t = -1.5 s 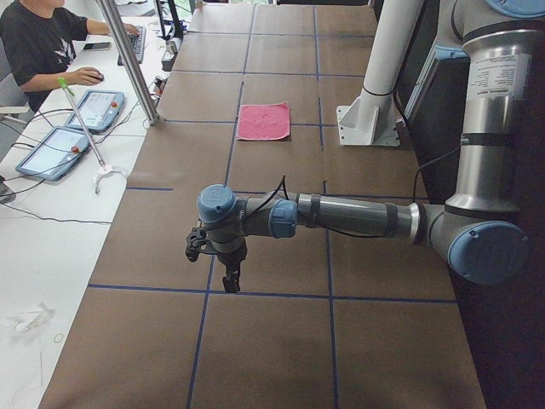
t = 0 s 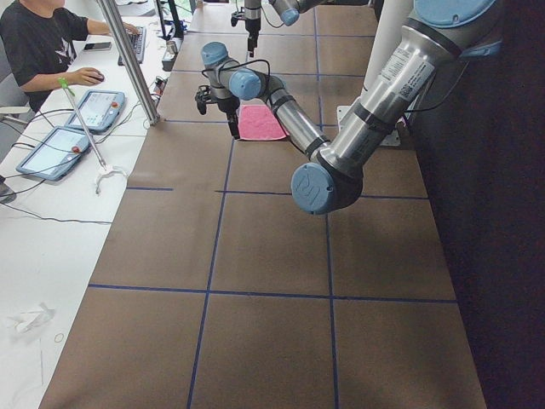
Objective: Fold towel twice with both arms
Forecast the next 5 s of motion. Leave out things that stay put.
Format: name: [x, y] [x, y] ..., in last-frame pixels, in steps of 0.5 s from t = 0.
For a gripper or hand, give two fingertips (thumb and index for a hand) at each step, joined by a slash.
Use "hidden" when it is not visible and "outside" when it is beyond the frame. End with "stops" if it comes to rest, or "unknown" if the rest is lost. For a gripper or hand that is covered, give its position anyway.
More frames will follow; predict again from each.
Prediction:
robot's left gripper: [237, 140]/[235, 123] [263, 123]/[257, 109] [285, 125]/[275, 115] [293, 129]/[281, 119] [292, 135]/[281, 125] [293, 138]/[282, 128] [292, 139]/[281, 129] [293, 142]/[282, 131] [295, 143]/[285, 133] [293, 142]/[285, 134] [292, 140]/[287, 135]
robot's right gripper: [252, 57]/[255, 48] [265, 77]/[270, 68] [282, 88]/[287, 78] [291, 97]/[297, 87] [285, 99]/[291, 89] [277, 100]/[284, 90] [276, 104]/[283, 94] stops

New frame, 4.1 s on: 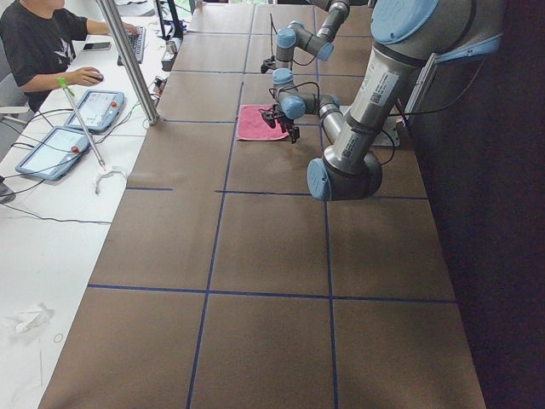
hand on the left: [95, 72]/[103, 78] [95, 72]/[103, 78] [94, 71]/[101, 74] [87, 67]/[93, 63] [85, 64]/[90, 62] [83, 60]/[87, 62] [79, 55]/[83, 57] [71, 47]/[78, 48] [68, 48]/[74, 49] [65, 51]/[72, 52] [62, 55]/[69, 56]
hand on the right: [129, 32]/[138, 32] [126, 32]/[134, 31] [122, 32]/[129, 31] [114, 35]/[122, 33] [106, 40]/[116, 36] [98, 46]/[109, 39] [87, 46]/[97, 39] [73, 41]/[82, 36] [67, 43]/[75, 39] [63, 47]/[71, 44] [60, 51]/[68, 49]

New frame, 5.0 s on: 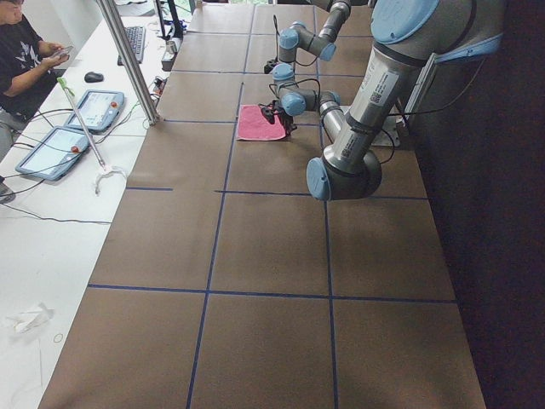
hand on the left: [62, 55]/[69, 55] [63, 57]/[69, 59] [63, 59]/[68, 62] [70, 58]/[74, 61] [92, 43]/[98, 47] [115, 28]/[122, 32] [131, 15]/[139, 20] [114, 11]/[121, 15] [97, 7]/[103, 10] [75, 34]/[81, 37] [57, 57]/[62, 61]
hand on the right: [60, 51]/[67, 49] [65, 49]/[73, 48] [71, 47]/[78, 47] [80, 43]/[87, 44] [97, 33]/[105, 33] [115, 23]/[124, 23] [130, 14]/[139, 13] [126, 11]/[134, 8] [123, 8]/[129, 4] [86, 35]/[92, 33] [51, 56]/[58, 57]
robot's left gripper: [288, 136]/[288, 136] [288, 135]/[288, 135] [288, 135]/[288, 135] [288, 135]/[288, 135] [288, 135]/[288, 135] [284, 134]/[284, 134] [278, 130]/[278, 130] [276, 129]/[275, 129] [274, 127]/[274, 127] [271, 125]/[271, 125] [263, 123]/[263, 123]
robot's right gripper: [282, 106]/[288, 99] [283, 105]/[287, 101] [285, 105]/[287, 102] [287, 105]/[288, 104] [288, 105]/[289, 105] [284, 101]/[284, 101] [281, 98]/[281, 98] [281, 98]/[281, 98] [278, 99]/[278, 99] [272, 100]/[272, 100] [267, 97]/[267, 97]

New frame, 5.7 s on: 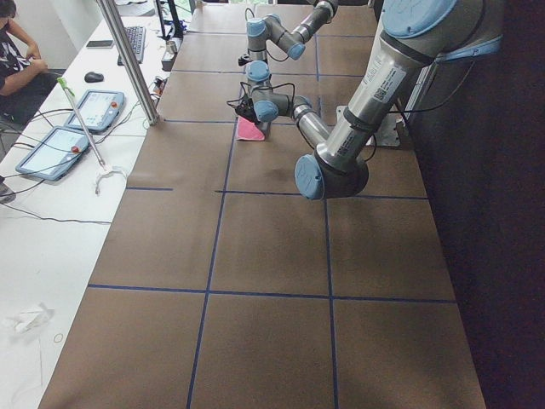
hand on the left: [41, 60]/[47, 65] [41, 57]/[46, 62] [41, 56]/[46, 62] [41, 57]/[47, 62] [42, 59]/[47, 64] [42, 60]/[48, 65] [43, 63]/[49, 67] [45, 63]/[51, 68] [47, 63]/[54, 68] [35, 66]/[42, 71] [19, 74]/[25, 79]
hand on the right: [30, 57]/[37, 61] [32, 56]/[40, 60] [33, 56]/[40, 60] [34, 57]/[40, 61] [34, 58]/[41, 62] [35, 59]/[42, 63] [37, 61]/[44, 65] [40, 59]/[47, 63] [44, 52]/[51, 55] [47, 46]/[53, 50] [49, 47]/[55, 52]
robot's left gripper: [257, 121]/[256, 121] [250, 124]/[250, 124] [248, 127]/[248, 127] [247, 126]/[247, 126] [246, 126]/[246, 126] [244, 127]/[244, 127] [247, 129]/[238, 125] [248, 132]/[231, 122] [250, 141]/[236, 126] [257, 143]/[248, 127] [263, 143]/[257, 127]
robot's right gripper: [263, 97]/[263, 97] [260, 95]/[260, 95] [258, 98]/[258, 98] [255, 98]/[255, 98] [255, 98]/[255, 98] [254, 98]/[254, 98] [251, 99]/[255, 97] [242, 96]/[253, 89] [241, 79]/[251, 73] [245, 69]/[252, 62] [247, 69]/[253, 61]

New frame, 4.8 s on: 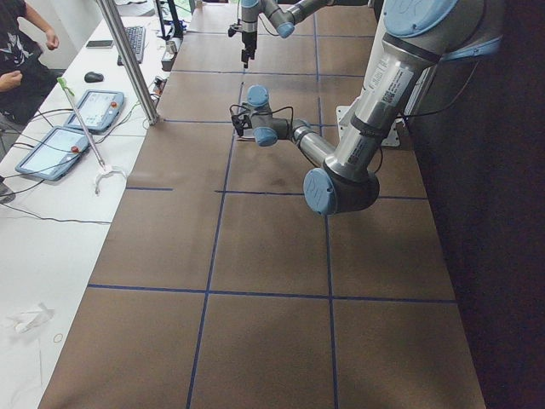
hand on the left: [17, 72]/[22, 77] [23, 77]/[29, 81] [29, 82]/[36, 86] [17, 55]/[17, 55] [18, 37]/[15, 35] [38, 42]/[39, 43] [57, 47]/[62, 51] [74, 51]/[80, 56] [91, 55]/[97, 59] stops
hand on the right: [49, 44]/[54, 49] [50, 51]/[56, 56] [52, 57]/[59, 62] [28, 36]/[26, 39] [28, 25]/[23, 25] [56, 37]/[60, 33] [85, 48]/[97, 40] [95, 53]/[105, 48] [100, 56]/[108, 56] stops
robot's left gripper: [262, 143]/[255, 127] [263, 141]/[259, 130] [262, 142]/[258, 133] [260, 142]/[257, 134] [260, 142]/[257, 135] [260, 142]/[257, 135] [261, 141]/[259, 135] [261, 139]/[260, 138] [259, 137]/[259, 137] [255, 123]/[255, 123] [254, 109]/[254, 109]

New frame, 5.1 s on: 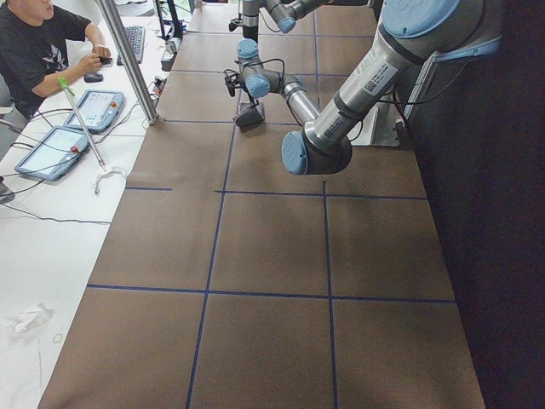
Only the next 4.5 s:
hand on the right: [101, 57]/[109, 58] [101, 57]/[109, 58] [101, 57]/[109, 58] [101, 56]/[108, 57] [99, 54]/[106, 57] [91, 48]/[96, 52] [83, 35]/[77, 38] [66, 17]/[59, 16] [57, 7]/[50, 2] [58, 6]/[52, 2]
robot's left gripper: [254, 107]/[254, 107] [251, 104]/[251, 104] [253, 102]/[253, 102] [256, 101]/[256, 100] [258, 98]/[258, 98] [258, 97]/[258, 97] [258, 98]/[259, 92] [255, 89]/[258, 75] [242, 102]/[248, 87] [219, 136]/[230, 120]
robot's right gripper: [248, 64]/[254, 56] [254, 57]/[259, 49] [256, 53]/[261, 46] [258, 51]/[263, 43] [262, 48]/[266, 41] [262, 48]/[267, 41] [262, 48]/[266, 41] [260, 47]/[264, 40] [254, 41]/[259, 33] [254, 25]/[255, 16]

